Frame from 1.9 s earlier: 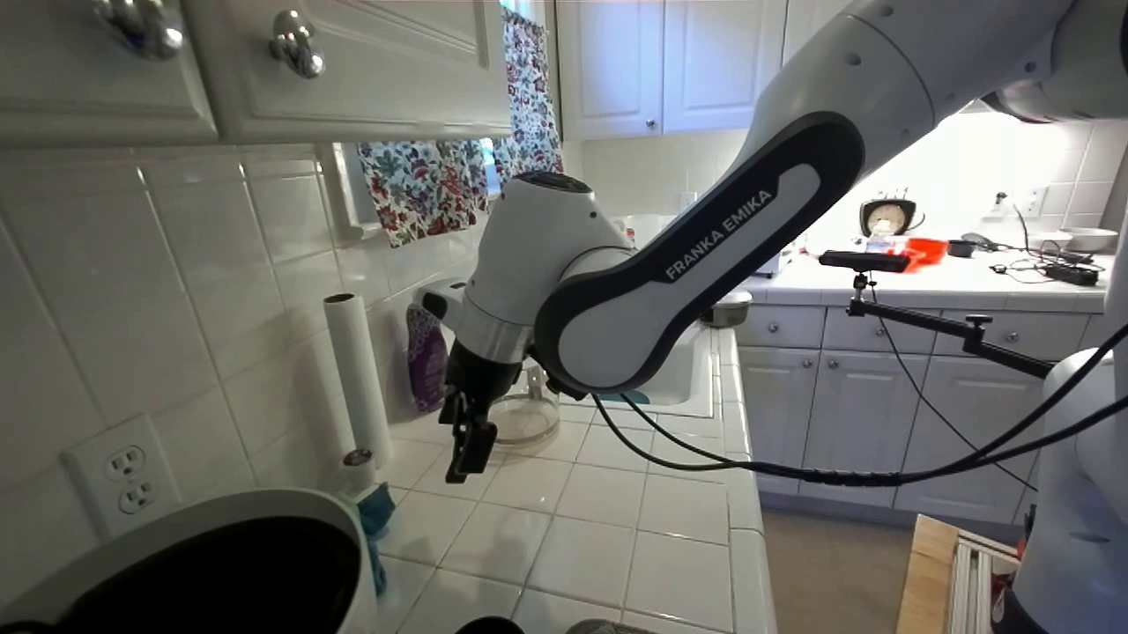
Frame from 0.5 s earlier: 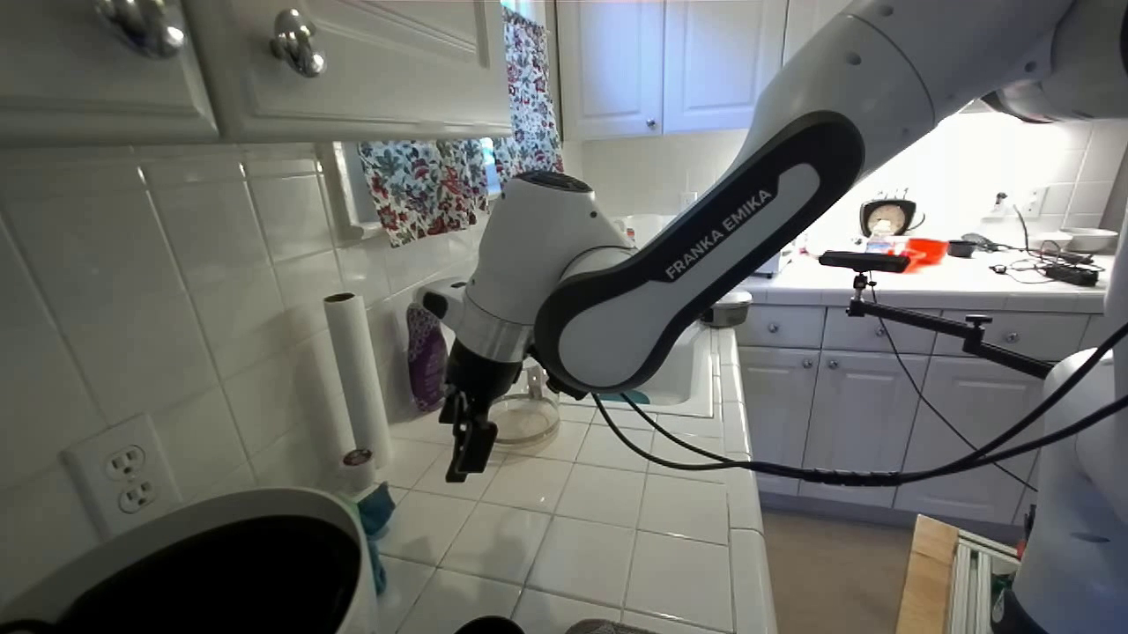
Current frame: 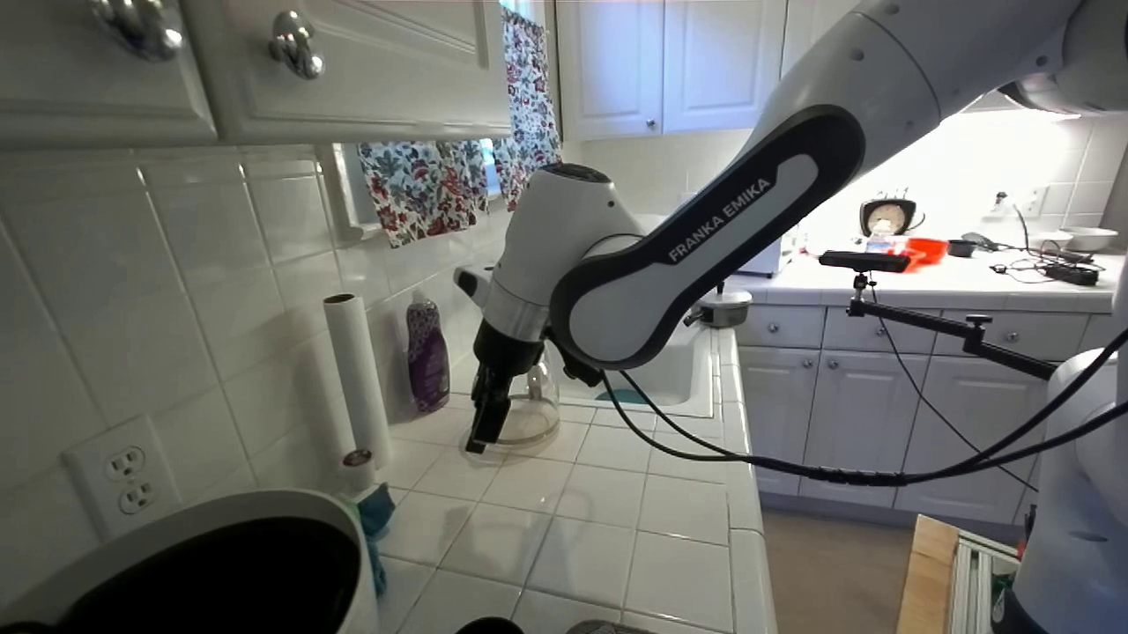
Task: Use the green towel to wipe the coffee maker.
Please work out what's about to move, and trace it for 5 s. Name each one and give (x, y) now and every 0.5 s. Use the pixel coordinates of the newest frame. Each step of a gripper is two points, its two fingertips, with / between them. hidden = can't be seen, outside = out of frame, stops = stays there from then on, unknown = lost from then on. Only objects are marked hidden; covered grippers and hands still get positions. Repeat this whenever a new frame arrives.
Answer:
green towel: hidden hidden hidden hidden hidden hidden hidden hidden hidden (356, 527) (398, 501)
gripper: (478, 401)/(474, 448) (481, 399)/(471, 445) (491, 399)/(468, 438) (447, 425)/(433, 473) (396, 446)/(386, 495) (353, 490)/(349, 543) (331, 501)/(325, 550) (325, 519)/(321, 540) (322, 527)/(322, 530) (338, 511)/(337, 514) (391, 476)/(390, 479)

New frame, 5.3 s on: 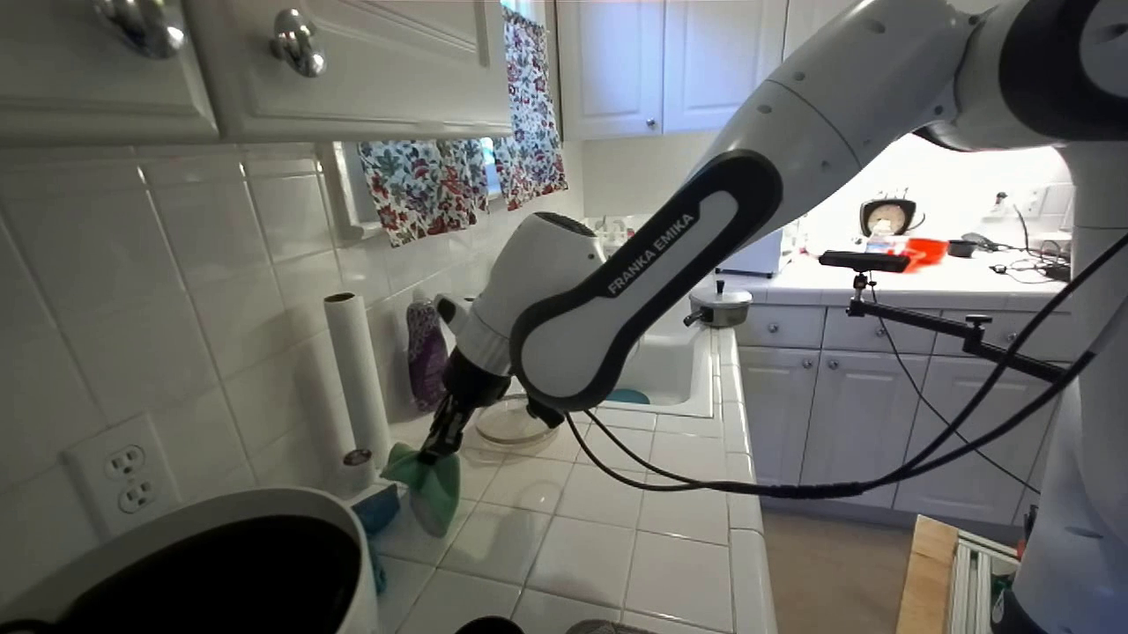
green towel: (426, 484) (491, 454) (566, 415) (607, 360) (613, 347) (604, 336) (587, 318) (566, 309) (545, 301) (534, 303) (534, 318)
gripper: (425, 458)/(424, 461) (485, 427)/(484, 430) (569, 386)/(568, 389) (618, 328)/(615, 330) (620, 323)/(617, 324) (613, 314)/(611, 315) (595, 294)/(592, 295) (568, 290)/(566, 290) (539, 278)/(536, 278) (546, 292)/(544, 291) (545, 306)/(542, 306)

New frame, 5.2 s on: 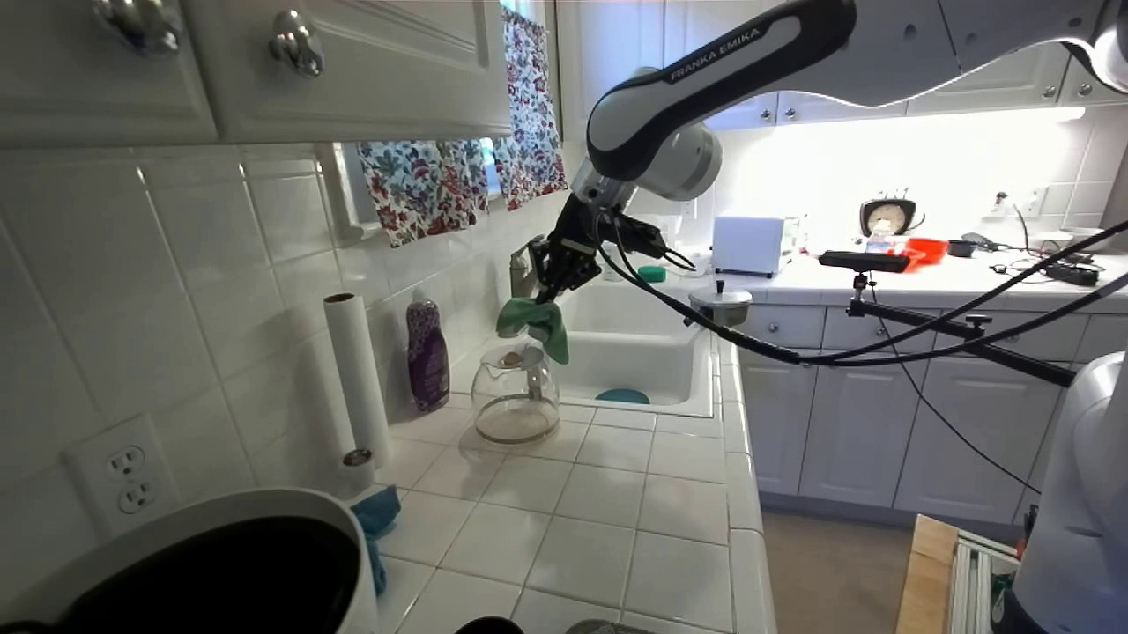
green towel: (534, 324) (535, 331) (528, 342) (525, 351) (525, 359) (520, 362) (515, 357) (513, 350) (513, 350) (511, 350) (506, 339)
gripper: (544, 306)/(541, 306) (546, 312)/(543, 311) (530, 325)/(527, 324) (527, 345)/(524, 345) (532, 352)/(529, 352) (525, 359)/(522, 358) (511, 354)/(508, 354) (506, 345)/(503, 344) (509, 344)/(506, 344) (507, 348)/(504, 347) (505, 326)/(502, 325)

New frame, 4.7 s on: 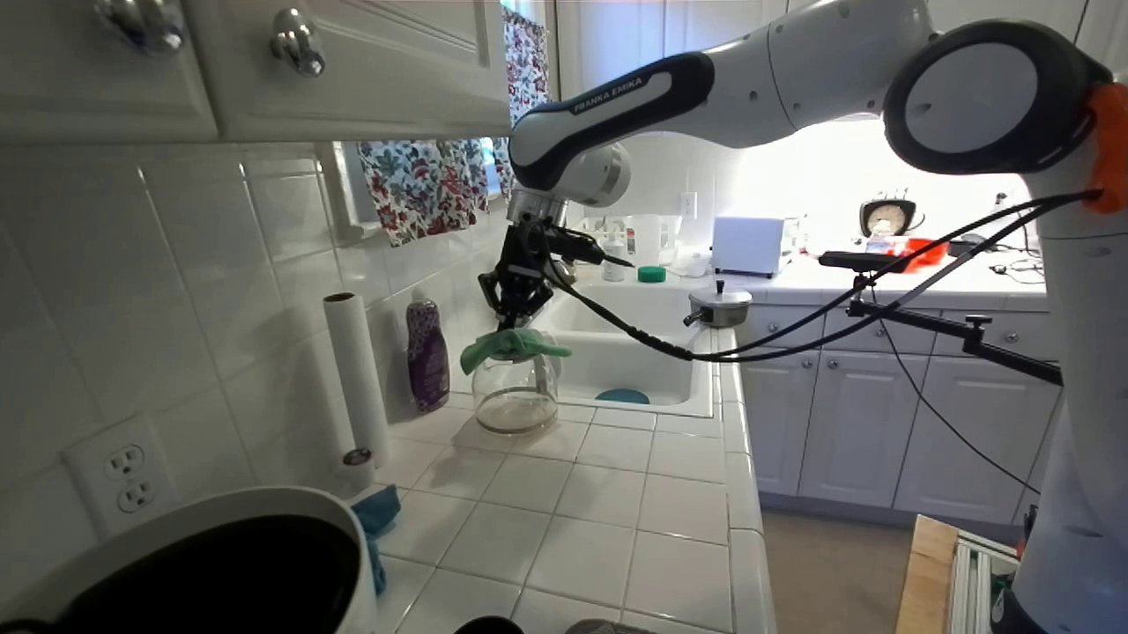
green towel: (509, 347) (503, 332) (500, 333) (503, 337) (520, 340) (523, 352) (526, 363) (523, 364) (516, 357) (509, 350) (524, 335)
gripper: (507, 338)/(504, 338) (501, 320)/(498, 320) (496, 322)/(493, 322) (497, 328)/(494, 328) (519, 328)/(516, 327) (545, 344)/(541, 344) (538, 353)/(534, 353) (517, 341)/(514, 341) (499, 324)/(496, 324) (501, 343)/(498, 343) (503, 337)/(500, 336)

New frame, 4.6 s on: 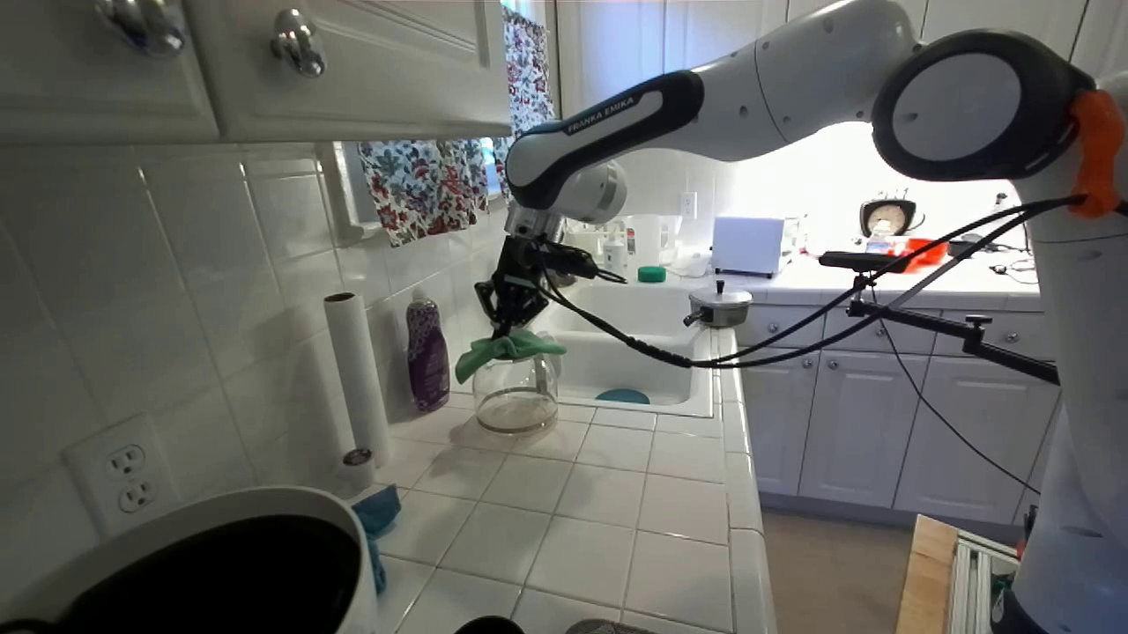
green towel: (508, 349) (529, 331) (550, 314) (572, 297) (613, 288) (654, 278) (687, 278) (700, 302) (712, 327) (721, 346) (722, 352)
gripper: (501, 344)/(498, 344) (504, 332)/(501, 331) (524, 299)/(521, 298) (577, 280)/(575, 279) (657, 255)/(655, 254) (664, 252)/(662, 251) (706, 261)/(704, 260) (718, 296)/(716, 295) (727, 316)/(725, 316) (719, 328)/(716, 327) (720, 339)/(717, 339)

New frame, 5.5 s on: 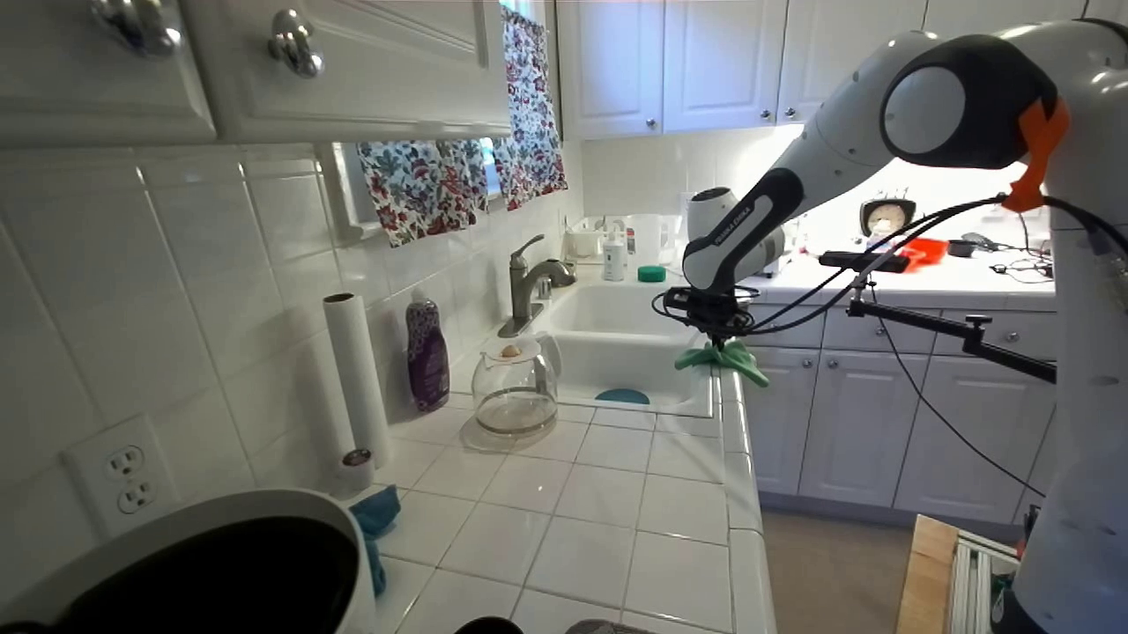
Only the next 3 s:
gripper: (720, 347)/(717, 346) (724, 351)/(721, 351) (731, 351)/(710, 346) (732, 326)/(695, 317) stops

